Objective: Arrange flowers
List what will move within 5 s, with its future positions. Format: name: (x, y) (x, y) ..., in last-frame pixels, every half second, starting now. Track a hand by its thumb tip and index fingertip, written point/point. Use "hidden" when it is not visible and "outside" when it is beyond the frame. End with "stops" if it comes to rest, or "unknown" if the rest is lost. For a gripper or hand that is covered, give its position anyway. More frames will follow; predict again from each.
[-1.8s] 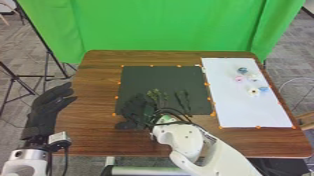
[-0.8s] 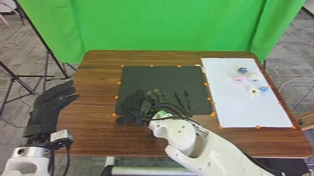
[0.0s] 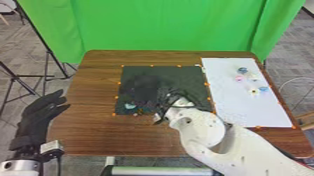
white daisy flower: (253, 91) hidden (253, 91) (253, 91) (253, 91) (253, 91) (253, 92) (240, 88) (194, 73) (141, 76) (132, 85)
left robot hand: (70, 105)/(66, 98) (74, 104)/(69, 97) (79, 102)/(75, 96) (80, 102)/(76, 95) (79, 102)/(76, 95) (79, 101)/(75, 94) (79, 101)/(75, 94) (78, 101)/(74, 94) (75, 102)/(71, 95) (78, 98)/(74, 91) (86, 89)/(82, 82)
right robot hand: (127, 95)/(130, 85) (208, 63)/(212, 52) (246, 73)/(254, 64) (251, 86)/(259, 78) (250, 91)/(257, 83) (249, 95)/(256, 87) (250, 95)/(256, 89) (241, 90)/(244, 85) (197, 78)/(198, 71) (144, 80)/(143, 73) (134, 88)/(132, 82)

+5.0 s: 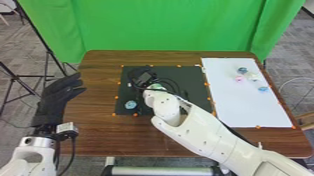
white daisy flower: (132, 85) (139, 90) (139, 90) (137, 93) (139, 95) (141, 96) stops
left robot hand: (86, 88)/(82, 82) (86, 90)/(83, 84) (87, 89)/(83, 83) (88, 90)/(84, 84) (88, 91)/(84, 84) (88, 92)/(84, 85) (83, 95)/(79, 88) (80, 99)/(76, 92) (79, 104)/(74, 98) stops
right robot hand: (133, 88)/(132, 82) (140, 93)/(138, 88) (140, 93)/(139, 87) (139, 94)/(137, 87) (139, 91)/(138, 82) (139, 85)/(139, 74) (136, 81)/(134, 70) (154, 78)/(153, 66) (185, 74)/(189, 63) (233, 74)/(239, 63) (255, 82)/(262, 73)

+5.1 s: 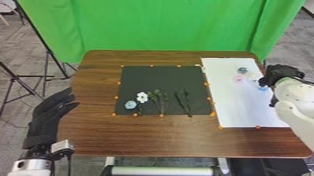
right robot hand: (260, 83)/(266, 75) (257, 86)/(264, 78) (255, 89)/(261, 81) (253, 92)/(259, 85) (250, 92)/(256, 84) (249, 91)/(256, 83) (250, 91)/(257, 84) (251, 91)/(258, 84) (252, 92)/(257, 85) (254, 92)/(257, 86) (242, 88)/(245, 82)

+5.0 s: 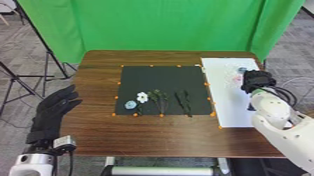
small blue flower: hidden hidden (166, 81) (150, 82) hidden hidden hidden hidden hidden (155, 89) (155, 89)
left robot hand: (82, 100)/(78, 94) (81, 101)/(77, 95) (80, 99)/(76, 93) (81, 96)/(77, 90) (83, 94)/(79, 87) (84, 93)/(80, 87) (83, 94)/(80, 88) (82, 97)/(78, 91) (80, 101)/(76, 94) (81, 104)/(77, 97) (82, 103)/(78, 97)
right robot hand: (242, 88)/(245, 82) (213, 80)/(215, 74) (166, 85)/(165, 78) (151, 86)/(149, 79) (154, 91)/(152, 84) (153, 92)/(151, 86) (150, 93)/(148, 85) (146, 92)/(143, 82) (149, 90)/(148, 78) (199, 78)/(201, 67) (229, 81)/(234, 71)

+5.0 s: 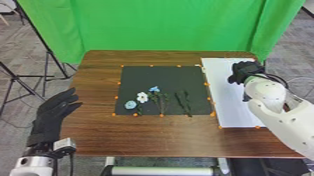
pink flower: hidden hidden hidden hidden hidden hidden hidden (168, 85) (167, 88) (166, 91) (166, 93)
right robot hand: (229, 81)/(234, 71) (231, 82)/(236, 72) (233, 79)/(239, 71) (235, 82)/(240, 74) (233, 84)/(237, 77) (224, 82)/(225, 75) (194, 81)/(194, 74) (169, 87)/(167, 79) (167, 89)/(165, 80) (165, 90)/(162, 81) (177, 83)/(177, 72)

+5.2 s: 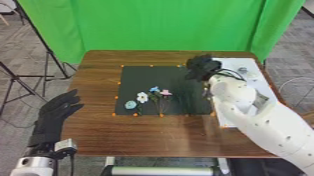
cream flower: (252, 77) (252, 77) (252, 77) (252, 77) (252, 77) hidden hidden hidden hidden (178, 84) (177, 85)
left robot hand: (84, 105)/(79, 98) (85, 106)/(81, 99) (86, 105)/(82, 98) (88, 104)/(84, 98) (88, 103)/(85, 97) (89, 102)/(85, 96) stops
right robot hand: (186, 77)/(188, 66) (250, 72)/(256, 62) (248, 82)/(255, 73) (251, 81)/(258, 72) (249, 85)/(255, 76) (246, 84)/(250, 77) (236, 75)/(238, 69) (215, 78)/(217, 71) (193, 83)/(194, 76) (179, 87)/(179, 80) (178, 88)/(178, 81)

